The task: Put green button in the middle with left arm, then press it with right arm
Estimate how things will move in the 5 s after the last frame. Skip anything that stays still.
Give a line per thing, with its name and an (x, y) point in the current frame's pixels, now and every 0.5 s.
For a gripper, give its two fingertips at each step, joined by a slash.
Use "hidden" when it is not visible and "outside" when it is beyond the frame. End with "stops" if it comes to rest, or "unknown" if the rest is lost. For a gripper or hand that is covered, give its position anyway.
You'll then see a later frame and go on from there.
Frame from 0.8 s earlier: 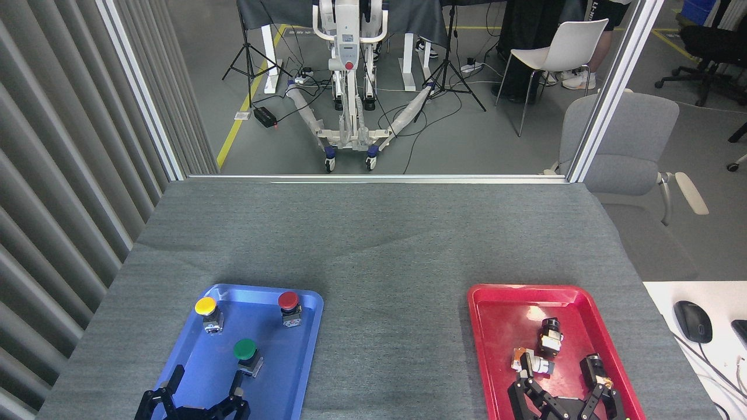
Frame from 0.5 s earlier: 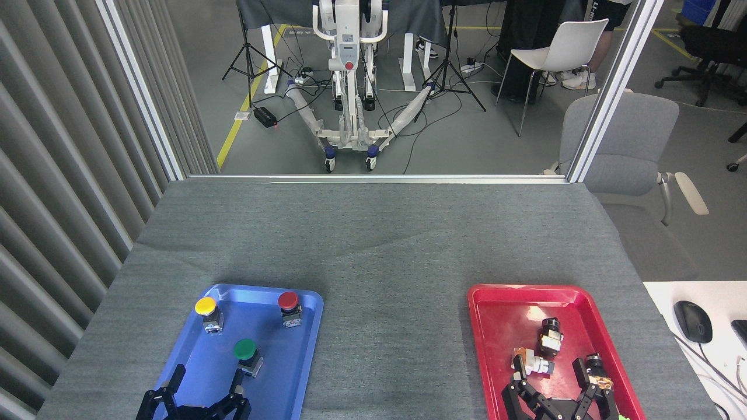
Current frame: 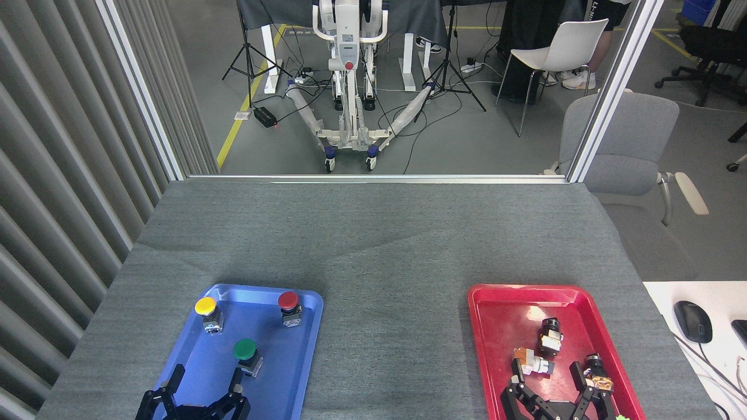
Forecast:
green push button: (247, 357) (247, 357) (247, 357) (247, 357) (247, 357) (247, 357) (247, 357) (247, 357) (262, 352) (298, 348) (403, 351)
robot's left gripper: (182, 361)/(235, 364) (180, 359)/(234, 361) (180, 359)/(234, 361) (182, 356)/(236, 359) (189, 357)/(241, 358) (191, 361)/(243, 361) (190, 365)/(239, 368) (223, 357)/(264, 365) (252, 355)/(260, 356) (302, 337)/(302, 337) (410, 353)/(410, 353)

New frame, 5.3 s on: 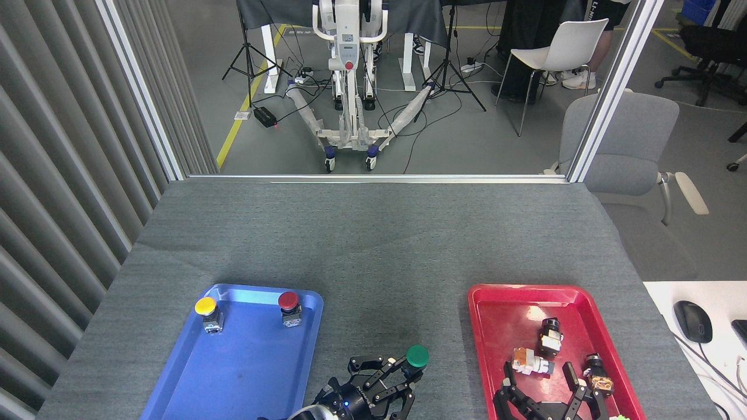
robot's left gripper: (416, 359)/(417, 360) (398, 351)/(422, 377) (382, 332)/(418, 364) (212, 348)/(264, 358) (186, 365)/(238, 370) (185, 368)/(236, 373) stops
robot's right gripper: (564, 361)/(508, 362) (563, 362)/(508, 362) (563, 362)/(508, 363) (551, 362)/(499, 364) (484, 355)/(479, 356) (432, 345)/(430, 346) (403, 350)/(400, 351) (408, 345)/(403, 346) (475, 344)/(425, 352) (535, 362)/(482, 365) (553, 368)/(499, 371)

